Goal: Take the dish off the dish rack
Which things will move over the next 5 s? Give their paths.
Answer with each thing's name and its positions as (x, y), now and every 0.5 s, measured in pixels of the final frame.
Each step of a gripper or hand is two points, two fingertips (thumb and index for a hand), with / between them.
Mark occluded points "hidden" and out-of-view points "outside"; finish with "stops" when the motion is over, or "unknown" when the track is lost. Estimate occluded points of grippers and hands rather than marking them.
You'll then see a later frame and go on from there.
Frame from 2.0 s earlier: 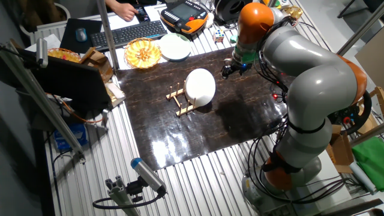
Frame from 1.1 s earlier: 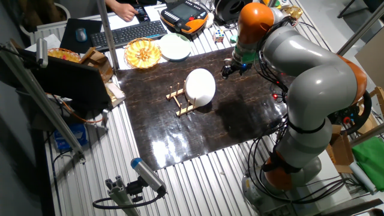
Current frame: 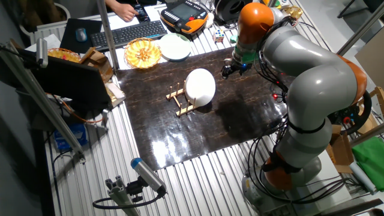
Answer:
gripper: (224, 78)/(239, 74) (227, 79)/(236, 75) (231, 78)/(233, 77) stops

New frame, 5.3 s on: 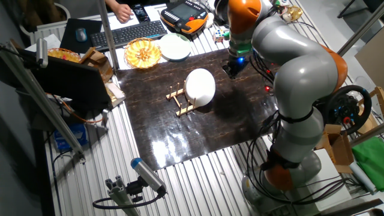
gripper: (231, 77)/(232, 77) (229, 77)/(229, 77) (226, 76)/(226, 75) (229, 73)/(229, 73) (225, 72)/(225, 72) (221, 72)/(221, 72) (219, 71)/(219, 71) (219, 71)/(219, 71) (219, 71)/(219, 71) (218, 71)/(220, 71) (212, 70)/(219, 71)

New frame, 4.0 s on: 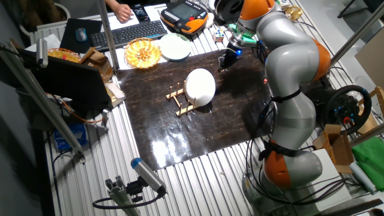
gripper: (219, 71)/(219, 71) (218, 71)/(220, 71) (212, 70)/(219, 71) (208, 73)/(215, 74) (205, 75)/(212, 76) (203, 76)/(210, 77) (201, 76)/(207, 78) (202, 77)/(205, 78) stops

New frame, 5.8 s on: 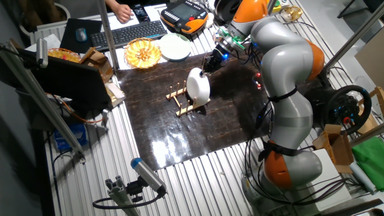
white dish: (198, 86) (199, 86) (200, 85) (200, 85) (202, 85) (205, 83) (208, 82) (213, 80) (219, 74) (224, 70) (229, 71)
gripper: (201, 75)/(202, 75) (200, 75)/(200, 75) (199, 75)/(199, 75) (200, 73)/(201, 73) (202, 72)/(202, 72) (206, 71)/(206, 71) (209, 70)/(209, 71) (214, 68)/(215, 68) (219, 64)/(220, 64) (222, 63)/(223, 63) (227, 66)/(227, 66)

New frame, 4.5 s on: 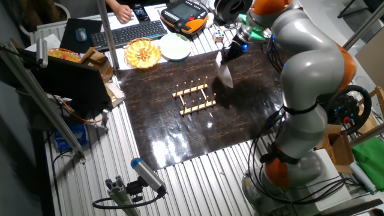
white dish: (224, 70) (229, 71) (234, 72) (239, 73) (240, 73) (242, 73) (242, 73) (241, 74) (239, 75) stops
gripper: (222, 63)/(223, 63) (227, 66)/(227, 66) (229, 68)/(229, 68) (229, 70)/(230, 70) (228, 72)/(228, 72) (227, 74)/(228, 73) (227, 75)/(227, 74) (226, 76)/(226, 76) stops

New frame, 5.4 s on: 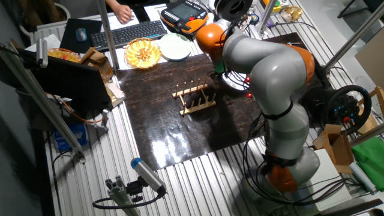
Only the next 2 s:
human hand: (131, 11)/(133, 16) (132, 11)/(133, 16) (132, 11)/(133, 16) (137, 13)/(134, 16) (145, 18)/(144, 22)

